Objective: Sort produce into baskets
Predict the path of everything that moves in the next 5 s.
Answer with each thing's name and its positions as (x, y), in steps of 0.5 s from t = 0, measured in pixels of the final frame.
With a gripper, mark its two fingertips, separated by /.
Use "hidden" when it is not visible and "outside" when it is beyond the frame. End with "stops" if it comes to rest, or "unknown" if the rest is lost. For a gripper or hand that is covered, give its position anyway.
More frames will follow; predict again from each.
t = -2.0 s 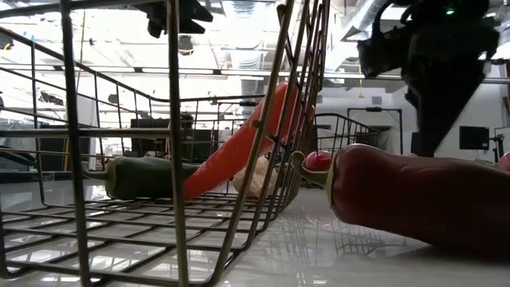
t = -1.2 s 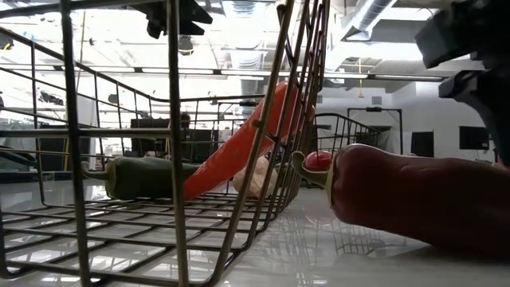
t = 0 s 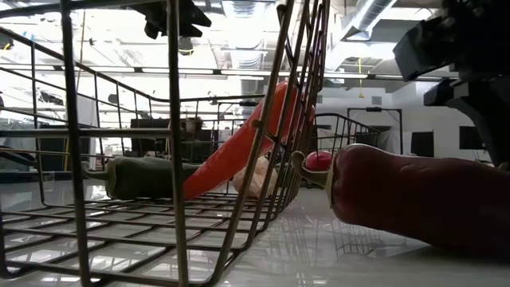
robot's right gripper: outside/(508, 171) outside/(501, 171) (506, 162)/(481, 160) (483, 160)/(461, 157) (473, 176)/(451, 171) (475, 180)/(456, 176) (463, 178)/(463, 178) (487, 144)/(466, 142) (505, 144)/(456, 138) (504, 164)/(466, 155) (498, 179)/(463, 167)

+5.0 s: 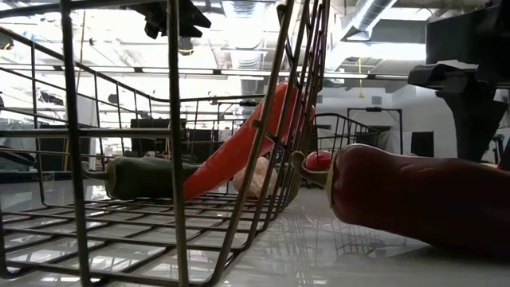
green and red pepper: hidden hidden hidden (369, 77) (277, 30) (154, 135) (98, 180) (86, 185) (73, 191) stops
dark red pepper: (419, 198) (419, 198) (419, 198) (419, 198) (419, 198) (419, 198) (419, 198) (419, 198) (419, 198) (419, 198) (461, 137)
robot's left gripper: (202, 34)/(210, 27) (202, 34)/(210, 27) (202, 34)/(210, 27) (202, 35)/(210, 27) (201, 35)/(210, 28) (201, 35)/(209, 28) (201, 35)/(210, 27) (205, 26)/(212, 17) (206, 14)/(213, 4) (205, 18)/(212, 8) (205, 18)/(212, 8)
robot's right gripper: (498, 179)/(463, 167) (479, 173)/(468, 169) (459, 156)/(457, 155) (381, 13)/(379, 13) outside outside outside/(389, 15) (432, 29)/(401, 83) (467, 129)/(417, 154) outside/(441, 222) outside/(482, 147)

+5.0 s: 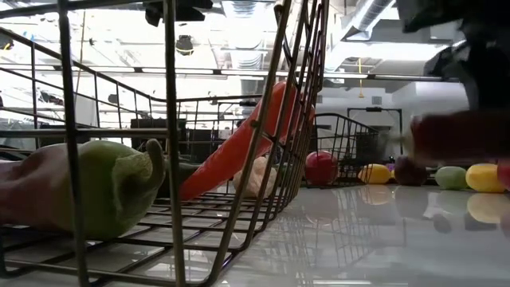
dark red pepper: (461, 137) (363, 8) (307, 62) (251, 116) (195, 170) stops
robot's left gripper: (205, 18)/(212, 8) (206, 14)/(213, 2) outside outside (208, 4)/outside (208, 4)/outside (206, 10)/outside (205, 13)/outside (204, 15)/(209, 2) stops
robot's right gripper: outside/(482, 147) (349, 16)/(343, 31) outside/(241, 18) (306, 6)/(299, 32) (410, 76)/(404, 85) (474, 124)/(475, 122) (476, 131)/(474, 131) outside/(503, 151) outside/(493, 152) outside/(499, 149) outside

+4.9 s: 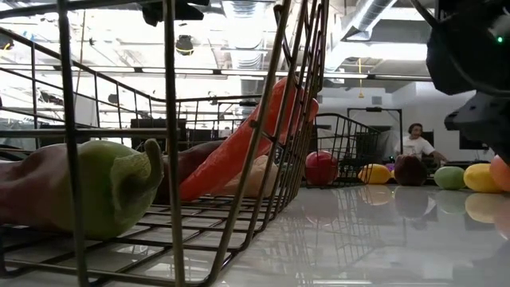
red strawberry: hidden (481, 130) (432, 142) (349, 163) (326, 168) stops
yellow lemon: (484, 178) (484, 178) (484, 178) (484, 178) (484, 178) (484, 178) (484, 178) (482, 178) (479, 178) (454, 144) (373, 104)
robot's left gripper: (203, 17)/(209, 5) (202, 13)/(207, 0) (202, 6)/outside (202, 7)/outside (201, 9)/outside (201, 10)/outside (201, 10)/outside (200, 11)/outside stops
robot's right gripper: outside outside (373, 92)/(363, 80) (334, 106)/(338, 94) (374, 97)/(383, 88) (462, 128)/(462, 126) (478, 162)/(476, 152) (491, 174)/(486, 164) (472, 183)/(471, 174) (454, 156)/(454, 151) (364, 106)/(370, 103)

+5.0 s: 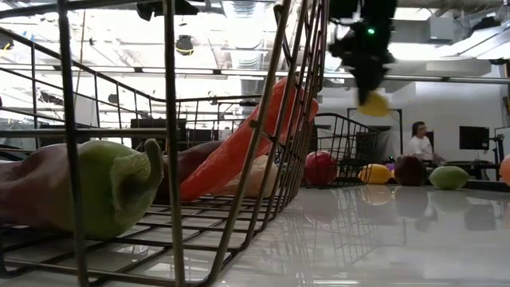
yellow lemon: (373, 104) (341, 155) (338, 170) (337, 173) stops
green lime: (449, 178) (449, 178) (450, 178) (450, 178) (451, 178) (455, 164) (380, 122) (355, 130) (348, 152) (340, 174) (340, 174)
robot's left gripper: (198, 12)/(205, 1) (198, 12)/(205, 2) (196, 15)/(202, 5) (189, 13)/(194, 1) stops
robot's right gripper: (364, 106)/(370, 103) (334, 108)/(338, 104) (389, 118)/(397, 113) (443, 165)/(456, 155) (436, 181)/(449, 173) (446, 176)/(454, 173) (369, 121)/(378, 120) (333, 110)/(341, 110) (351, 115)/(360, 113) (446, 135)/(450, 129) (482, 132)/(476, 127)

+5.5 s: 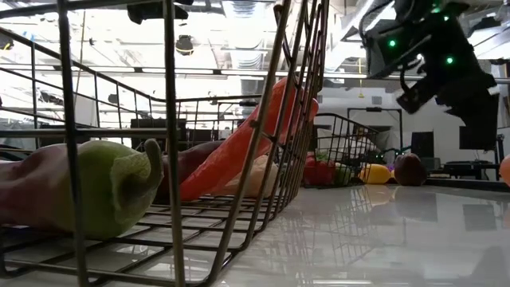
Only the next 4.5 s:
orange round fruit: (508, 171) (508, 171) (508, 172) (508, 172) (508, 172) (499, 158) (418, 123) (381, 136) (345, 149) (346, 160)
robot's right gripper: (493, 146)/(490, 142) (508, 153)/(494, 156) (486, 159)/(480, 157) outside outside outside/(495, 140) (418, 115)/(414, 112) (349, 88)/(358, 82) (336, 91)/(345, 88) (468, 84)/(457, 96)

